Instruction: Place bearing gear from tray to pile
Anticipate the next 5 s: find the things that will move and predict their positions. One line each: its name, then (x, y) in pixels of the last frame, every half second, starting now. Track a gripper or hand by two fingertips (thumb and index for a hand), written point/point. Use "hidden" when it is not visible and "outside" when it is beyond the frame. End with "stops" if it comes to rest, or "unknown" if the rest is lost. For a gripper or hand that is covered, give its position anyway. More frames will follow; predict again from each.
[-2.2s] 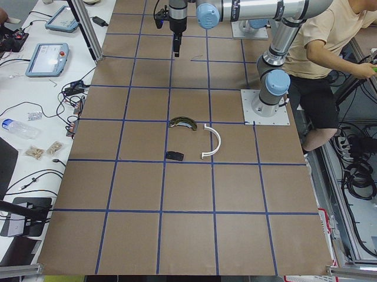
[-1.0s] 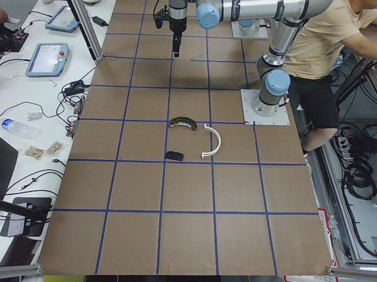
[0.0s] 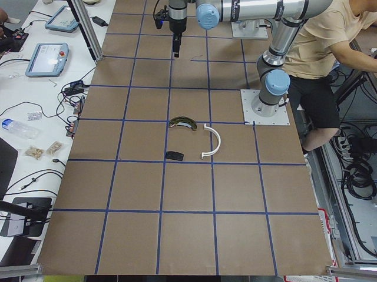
small black bearing gear: hidden hidden hidden hidden hidden hidden hidden hidden (163, 45) (169, 62) (171, 68)
robot's right gripper: outside outside outside outside outside outside outside (162, 13)/(163, 12) (164, 47)/(164, 45) (172, 65)/(173, 63) (172, 56)/(171, 49)

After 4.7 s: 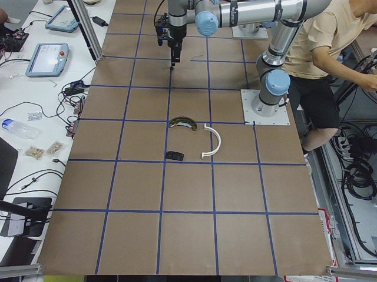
small black bearing gear: (171, 68) (171, 68) (171, 68) (171, 68) (171, 68) (171, 68) (172, 68) (171, 69) (164, 84) (157, 98) (165, 116)
hand (person's right) on the left: (376, 79)/(376, 87) (369, 74)/(368, 82) (366, 71)/(363, 79) (365, 72)/(363, 79) (362, 73)/(359, 80) (359, 73)/(356, 80) (356, 72)/(353, 79) (353, 70)/(350, 77) outside outside outside
robot's left gripper: (178, 63)/(180, 51) (173, 65)/(174, 53) (169, 66)/(169, 55) (168, 67)/(169, 58) (169, 71)/(171, 62) (171, 71)/(172, 65) (173, 71)/(173, 67) (172, 69)/(172, 67) (161, 76)/(161, 74) (158, 100)/(158, 97) (166, 119)/(166, 115)
robot's right gripper: (173, 66)/(174, 61) (168, 46)/(168, 38) (159, 19)/(161, 11) outside outside outside outside outside stops

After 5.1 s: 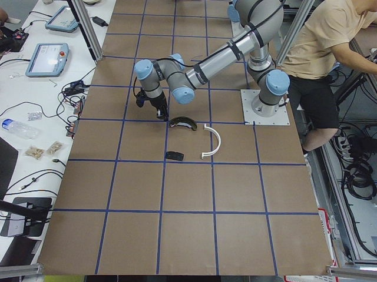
small black bearing gear: (166, 119) (171, 132) (175, 133) (178, 134) stops
small black bearing gear: hidden hidden hidden hidden (169, 46) (177, 65) (178, 68) hidden hidden hidden (178, 69)
green-handled reacher tool: hidden (375, 77) (353, 94) (328, 114) (312, 120) (310, 111) (316, 105) (317, 109) (316, 113) (314, 113) (312, 114)
hand (person's right) on the left: outside (376, 72)/(373, 80) (353, 71)/(349, 80) (326, 71)/(322, 80) (315, 72)/(310, 80) (318, 79)/(312, 86) (311, 101)/(307, 108) (304, 114)/(300, 121) (301, 118)/(297, 125) stops
hand (person's left) on the right: outside outside outside outside (318, 59)/(315, 67) (318, 73)/(314, 81) (328, 75)/(323, 81) (332, 82)/(329, 87) (332, 87)/(329, 91) (330, 88)/(327, 92) (328, 89)/(325, 93)
robot's left gripper: (167, 120)/(167, 117) (172, 133)/(172, 129) (178, 134)/(178, 131) (181, 137)/(181, 134) (182, 136)/(182, 133) (182, 136)/(182, 132) (180, 138)/(181, 128) (163, 127)/(165, 113) (154, 89)/(155, 77) (162, 70)/(164, 59) (171, 72)/(173, 61)
robot's right gripper: outside outside outside (160, 18)/(160, 16) (170, 51)/(171, 49) (178, 67)/(179, 64) (170, 56)/(173, 48) (166, 19)/(169, 11) outside outside outside

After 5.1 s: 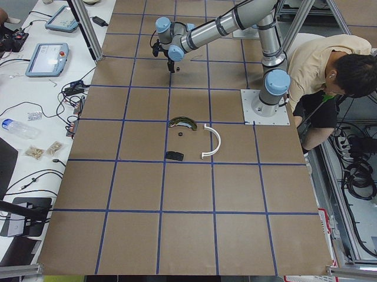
small black bearing gear: (178, 69) (178, 69) (177, 69) (172, 67) (166, 70) (161, 96) (159, 119) (169, 130) (176, 138) (178, 138) (180, 138)
green-handled reacher tool: (312, 114) (312, 114) (312, 114) (312, 111) (312, 109) (312, 106) (312, 106) (314, 116) (315, 123) (315, 127) (316, 130)
hand (person's right) on the left: (302, 119)/(297, 126) (302, 119)/(297, 126) (302, 119)/(297, 126) (302, 119)/(297, 127) (304, 118)/(299, 125) (312, 108)/(311, 115) (321, 101)/(321, 107) (331, 101)/(330, 112) (337, 102)/(334, 118) (339, 108)/(335, 120) (342, 114)/(340, 121)
hand (person's left) on the right: (328, 89)/(325, 93) (328, 89)/(325, 93) (327, 88)/(324, 92) (325, 84)/(322, 89) (323, 81)/(319, 85) (325, 79)/(320, 83) (327, 80)/(322, 85) (330, 94)/(326, 102) (333, 105)/(330, 115) (335, 108)/(331, 117) (337, 112)/(333, 117)
robot's left gripper: (173, 73)/(174, 62) (176, 73)/(177, 63) (177, 73)/(178, 66) (177, 71)/(177, 68) (164, 70)/(164, 67) (152, 92)/(152, 89) (163, 127)/(163, 123) (172, 136)/(173, 132) (177, 139)/(177, 135) (180, 138)/(180, 134) (180, 138)/(180, 134)

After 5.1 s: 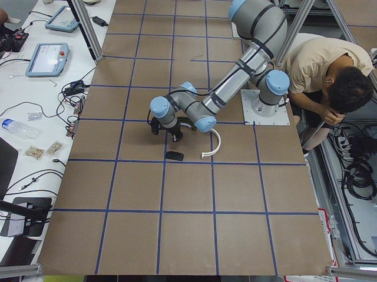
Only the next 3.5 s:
hand (person's right) on the left: (342, 115)/(340, 121) (341, 112)/(340, 120) (340, 110)/(339, 118) (337, 108)/(337, 117) (335, 108)/(335, 116) (333, 108)/(334, 116) (331, 107)/(333, 115) (330, 106)/(333, 114)
hand (person's left) on the right: (337, 112)/(333, 118) (336, 110)/(332, 116) (336, 108)/(331, 114) (333, 106)/(328, 113) (331, 105)/(326, 112) (329, 105)/(325, 111) (328, 104)/(323, 109) (326, 102)/(321, 107)
robot's left gripper: (180, 138)/(180, 135) (180, 140)/(180, 134) (179, 142)/(178, 128) (169, 123)/(170, 108) (160, 91)/(162, 77) (159, 69)/(161, 56) (167, 58)/(170, 46) (174, 56)/(176, 44)

